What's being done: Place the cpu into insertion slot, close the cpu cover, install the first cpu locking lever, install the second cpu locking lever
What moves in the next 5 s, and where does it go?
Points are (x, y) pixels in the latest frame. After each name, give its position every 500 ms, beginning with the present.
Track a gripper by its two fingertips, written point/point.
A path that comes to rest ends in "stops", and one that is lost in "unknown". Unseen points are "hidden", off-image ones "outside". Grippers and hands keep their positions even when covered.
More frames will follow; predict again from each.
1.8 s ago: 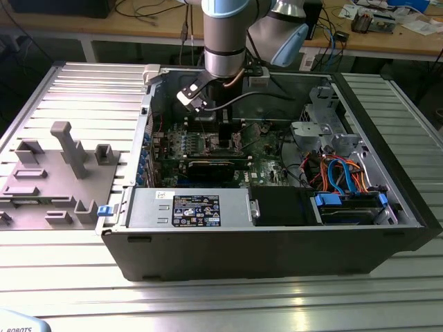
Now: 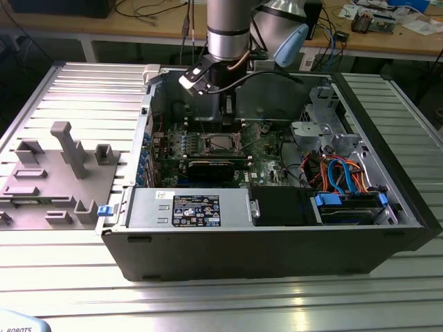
gripper: (226, 131)/(226, 131) (224, 131)/(224, 131) (224, 128)/(224, 128) (225, 125)/(225, 125) (225, 123)/(225, 123) (225, 119)/(225, 119) (225, 119)/(225, 119) (225, 119)/(225, 119) (226, 119)/(226, 119) (229, 119)/(229, 119) (231, 119)/(231, 119)

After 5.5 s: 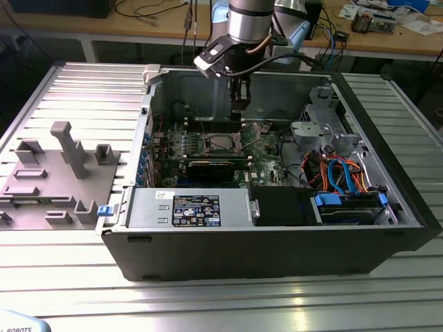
gripper: (235, 119)/(235, 119) (239, 119)/(239, 119) (243, 119)/(243, 119) (246, 119)/(246, 119) (250, 119)/(250, 119) (252, 119)/(252, 119) (255, 120)/(255, 119) (258, 120)/(258, 119) (261, 120)/(261, 119) (263, 120)/(263, 120) (266, 120)/(266, 120)

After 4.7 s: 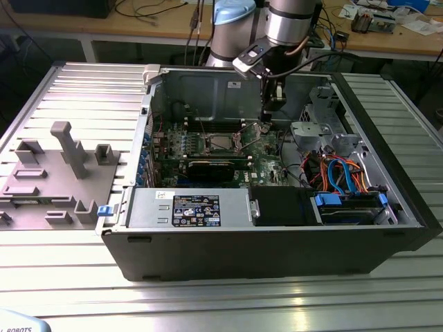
gripper: (264, 120)/(264, 120) (267, 120)/(267, 120) (269, 120)/(269, 120) (271, 120)/(271, 120) (273, 120)/(273, 120) (275, 120)/(275, 120) (278, 120)/(278, 120) (280, 120)/(280, 120) (282, 120)/(282, 120) (281, 120)/(281, 120) (274, 120)/(274, 120)

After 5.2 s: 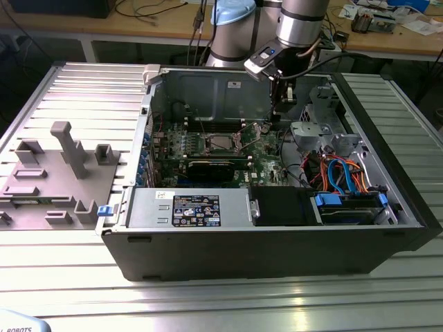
gripper: (274, 120)/(274, 120) (273, 121)/(273, 120) (274, 121)/(274, 121) (275, 121)/(275, 121) (275, 123)/(275, 122) (273, 125)/(273, 125) (270, 127)/(270, 127) (268, 129)/(268, 129) (265, 130)/(265, 130) (261, 131)/(261, 130) (254, 131)/(254, 130)

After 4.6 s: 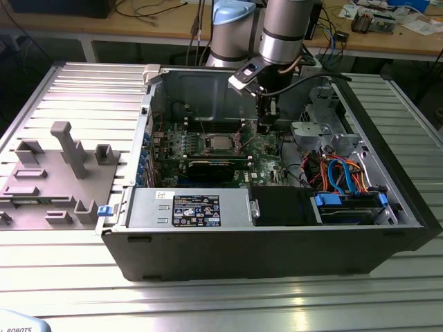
metal cpu socket cover: (247, 134) (244, 134) (242, 134) (239, 134) (236, 134) (230, 136) (225, 139) (223, 141) stops
gripper: (261, 131)/(261, 130) (252, 130)/(252, 130) (247, 130)/(247, 130) (243, 130)/(243, 130) (239, 132)/(239, 131) (227, 135)/(227, 135) (220, 138)/(220, 137) (218, 139)/(218, 139) stops

